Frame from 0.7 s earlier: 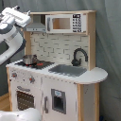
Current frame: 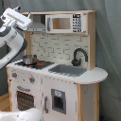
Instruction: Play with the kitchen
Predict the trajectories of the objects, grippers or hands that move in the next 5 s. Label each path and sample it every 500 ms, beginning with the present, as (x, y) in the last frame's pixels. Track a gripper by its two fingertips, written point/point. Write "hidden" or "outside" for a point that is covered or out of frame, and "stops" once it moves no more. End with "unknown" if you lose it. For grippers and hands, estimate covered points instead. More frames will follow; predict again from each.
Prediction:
white robot gripper: (19, 8)/(31, 13) (20, 8)/(31, 14) (21, 8)/(32, 15) (22, 8)/(33, 16) (22, 9)/(33, 18) (23, 10)/(33, 21) (26, 14)/(35, 24) (29, 16)/(37, 25) (31, 17)/(37, 26) (39, 21)/(42, 27) (43, 23)/(45, 27)

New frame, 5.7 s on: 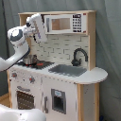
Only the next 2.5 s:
white toy microwave door: (65, 24) (66, 24) (66, 25) (66, 25) (67, 25) (68, 25)
white robot gripper: (45, 24)/(46, 27) (45, 25)/(46, 28) (46, 26)/(47, 29) (48, 27)/(48, 30) (49, 27)/(50, 30) (49, 26)/(50, 30)

